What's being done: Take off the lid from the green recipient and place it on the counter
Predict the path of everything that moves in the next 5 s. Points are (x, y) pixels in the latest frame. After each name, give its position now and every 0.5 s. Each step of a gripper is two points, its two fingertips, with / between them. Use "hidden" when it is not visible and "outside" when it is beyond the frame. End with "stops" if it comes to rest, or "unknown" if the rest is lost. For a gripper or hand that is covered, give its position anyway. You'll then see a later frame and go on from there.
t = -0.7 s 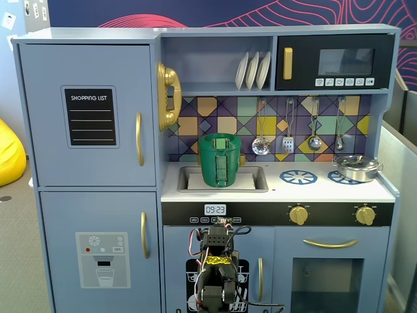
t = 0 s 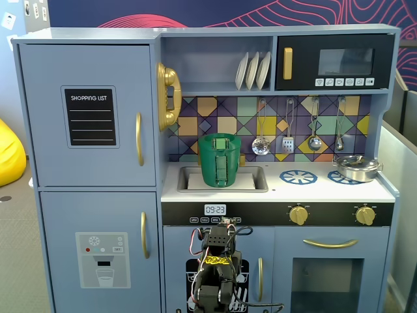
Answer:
green plastic lid: (220, 142) (220, 142) (220, 142) (220, 142) (220, 142) (222, 138) (230, 129) (257, 133) (292, 160) (294, 180) (293, 181)
robot gripper: (225, 229)/(231, 229) (218, 189)/(230, 189) (213, 159)/(229, 159) (212, 148)/(229, 148) (213, 143)/(228, 143) (216, 139)/(229, 140) (221, 132)/(234, 133) (245, 136)/(258, 138) (280, 161)/(293, 162) (283, 175)/(298, 176) (273, 169)/(290, 171)

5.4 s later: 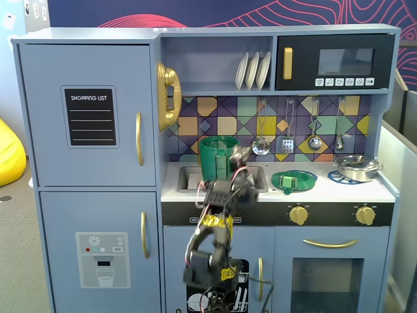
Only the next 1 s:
robot gripper: (240, 177)/(255, 179) (220, 217)/(231, 218) (220, 226)/(227, 227)

